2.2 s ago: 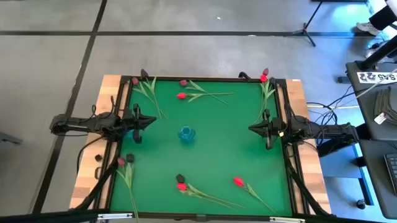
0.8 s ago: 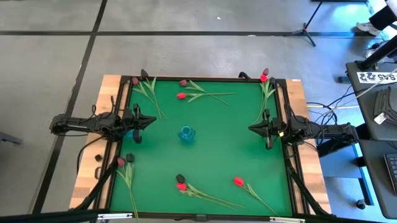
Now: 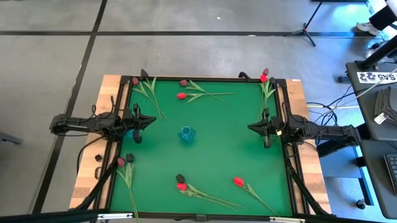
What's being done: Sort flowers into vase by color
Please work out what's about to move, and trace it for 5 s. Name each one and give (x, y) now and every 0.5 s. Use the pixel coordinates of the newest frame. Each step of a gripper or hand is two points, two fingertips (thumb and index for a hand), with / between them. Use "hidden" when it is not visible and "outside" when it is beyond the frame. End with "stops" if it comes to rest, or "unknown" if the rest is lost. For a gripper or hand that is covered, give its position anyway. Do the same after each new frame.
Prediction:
black tulip: (152, 92) (152, 92) (152, 92) (152, 92) (152, 92) (152, 92) (152, 92) (153, 92) (154, 92) (161, 91) (175, 88)
human hand: outside outside outside outside outside outside (130, 217)/(139, 208) (132, 218)/(141, 208) (135, 219)/(143, 208) (140, 221)/(148, 211) outside
robot's left gripper: (156, 119)/(156, 119) (155, 115)/(155, 115) (144, 103)/(144, 103) (152, 98)/(152, 98) (158, 88)/(159, 88) (150, 86)/(156, 84) (147, 86)/(153, 83) (146, 83)/(152, 79) (149, 84)/(153, 81) (160, 82)/(160, 82) (182, 75)/(182, 75)

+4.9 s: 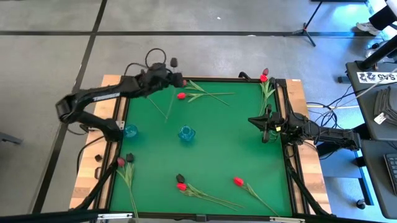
black tulip: (172, 87) (185, 89) (172, 100) (173, 104) (173, 112) (180, 114) (180, 117) (169, 121) (165, 121) (169, 121) (173, 123)
robot's left gripper: (178, 74)/(178, 74) (190, 89)/(190, 89) (179, 95)/(179, 95) (178, 102)/(178, 102) (178, 108)/(178, 108) (184, 109)/(184, 109) (189, 114)/(189, 118) (174, 111)/(174, 116) (168, 113)/(168, 118) (178, 116)/(179, 123) (174, 118)/(175, 125)
robot's right gripper: (248, 120)/(248, 119) (248, 119)/(249, 118) (253, 112)/(253, 112) (254, 104)/(254, 104) (240, 100)/(240, 100) (237, 104)/(237, 104) (236, 108)/(237, 106) (235, 110)/(238, 103) (235, 113)/(239, 104) stops

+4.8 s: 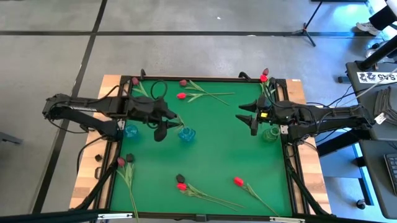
black tulip: (174, 123) (172, 123) (169, 122) (167, 122) (167, 121) (167, 120) (167, 120) (167, 121) stops
robot's left gripper: (178, 117)/(179, 125) (168, 117)/(169, 124) (164, 117)/(165, 124) (163, 116)/(164, 123) (165, 111)/(166, 119) (164, 109)/(167, 117) (164, 109)/(167, 116) (164, 108)/(167, 117) (163, 100)/(167, 112) (154, 98)/(153, 112) (146, 118)/(138, 132)
robot's right gripper: (236, 115)/(239, 107) (236, 116)/(239, 108) (236, 116)/(240, 107) (237, 115)/(240, 106) (237, 115)/(241, 107) (237, 115)/(241, 107) (237, 116)/(241, 108) (237, 116)/(241, 108) (237, 116)/(241, 108) (218, 142)/(219, 133) (207, 166)/(208, 155)

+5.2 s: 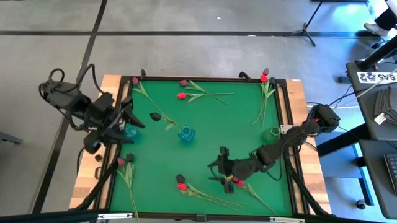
black tulip: (204, 192) (204, 192) (204, 192) (208, 189) (209, 189) (206, 193) (200, 203) (200, 203) (200, 203) (211, 184) (222, 165)
red tulip: (202, 196) (202, 196) (202, 196) (206, 194) (206, 194) (207, 189) (212, 171) (216, 175) stops
red tulip: (254, 195) (254, 195) (254, 195) (256, 195) (256, 195) (258, 194) (263, 191) stops
robot's left gripper: (144, 129)/(133, 143) (146, 141)/(138, 155) (152, 139)/(146, 152) (153, 135)/(148, 148) (152, 136)/(148, 150) (152, 129)/(148, 143) (152, 128)/(148, 142) (155, 134)/(151, 149) (154, 140)/(149, 155) (153, 134)/(148, 149) (150, 132)/(145, 147)
robot's right gripper: (208, 178)/(207, 167) (201, 195)/(199, 184) (196, 197)/(195, 186) (214, 182)/(216, 172) (209, 189)/(209, 180) (207, 190)/(207, 189) (218, 165)/(218, 164) (216, 178)/(216, 173) (209, 204)/(207, 194) (206, 205)/(205, 201) (219, 177)/(219, 177)

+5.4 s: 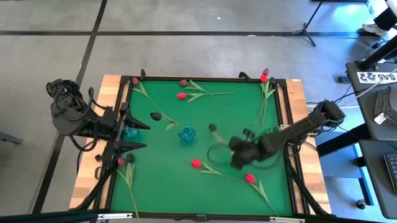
black tulip: (231, 149) (239, 149) (236, 152) (220, 132) (203, 112) (196, 113) (188, 115) stops
robot's left gripper: (150, 129)/(146, 146) (150, 129)/(146, 146) (150, 126)/(147, 142) (150, 126)/(147, 142) (150, 127)/(147, 144) (150, 131)/(146, 147) (150, 133)/(145, 148) (144, 138)/(140, 150) (123, 147)/(128, 155) (115, 163)/(124, 169) (120, 179)/(131, 182)
robot's right gripper: (233, 149)/(233, 148) (238, 153)/(239, 152) (227, 147)/(231, 141) (227, 144)/(228, 144) (199, 109)/(199, 109) (185, 105)/(185, 105) (182, 111)/(182, 111) (184, 120)/(187, 111) (199, 120)/(205, 108) (221, 107)/(228, 96) (234, 124)/(237, 109)

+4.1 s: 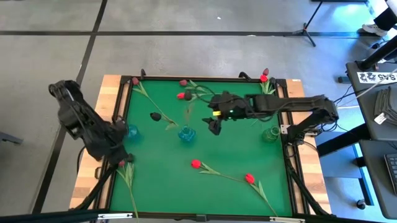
black tulip: (131, 183) (131, 183) (131, 183) (131, 183) (131, 183) (136, 183) (143, 183) stops
mauve tulip: (128, 185) (128, 185) (128, 185) (128, 185) (128, 185) (133, 185) (139, 185) stops
robot's left gripper: (121, 149)/(126, 157) (116, 167)/(126, 171) (120, 182)/(131, 185) (131, 170)/(140, 172) (137, 169)/(145, 172) (132, 168)/(140, 170) (148, 167)/(156, 169) (149, 169)/(156, 172) (146, 169)/(153, 172) (140, 170)/(148, 172) (144, 170)/(148, 171)
robot's right gripper: (203, 119)/(208, 107) (223, 106)/(231, 95) (236, 132)/(238, 116) (242, 144)/(245, 127) (240, 141)/(245, 126) (234, 144)/(239, 129) (233, 146)/(238, 130) (233, 146)/(239, 130) stops

